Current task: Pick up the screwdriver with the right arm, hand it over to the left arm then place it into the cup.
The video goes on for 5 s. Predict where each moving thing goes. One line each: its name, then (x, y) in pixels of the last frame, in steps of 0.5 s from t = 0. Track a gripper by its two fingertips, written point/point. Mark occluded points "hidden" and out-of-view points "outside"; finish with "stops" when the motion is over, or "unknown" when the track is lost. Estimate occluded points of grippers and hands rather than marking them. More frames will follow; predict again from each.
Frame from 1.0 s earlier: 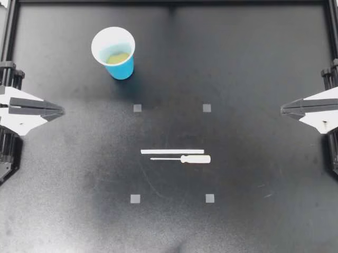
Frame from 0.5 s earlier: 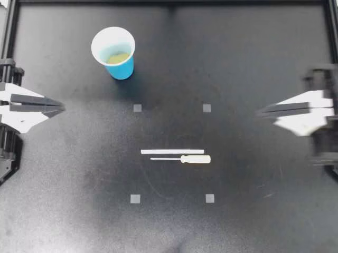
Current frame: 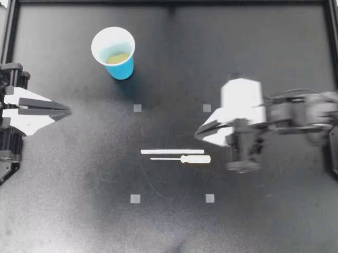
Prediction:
yellow-handled screwdriver: (181, 159) (181, 159) (181, 159) (181, 158) (181, 158) (176, 153) (168, 139) (151, 125) (147, 123) (145, 121) (134, 108)
robot's left gripper: (65, 110)/(64, 114) (64, 113)/(64, 117) (63, 113)/(63, 117) (62, 112)/(62, 117) (62, 112)/(62, 117) (77, 103)/(76, 133) (107, 99)/(106, 136) (128, 96)/(128, 133) (139, 106)/(138, 127) (138, 116)/(138, 116) (128, 112)/(128, 112)
robot's right gripper: (200, 138)/(200, 129) (190, 161)/(191, 132) (185, 168)/(185, 141) (188, 166)/(188, 146) (188, 159)/(188, 155) (183, 156)/(184, 151) (174, 140)/(175, 135) (157, 130)/(158, 125) (153, 126)/(153, 121) (153, 127)/(153, 119) (157, 135)/(161, 99)

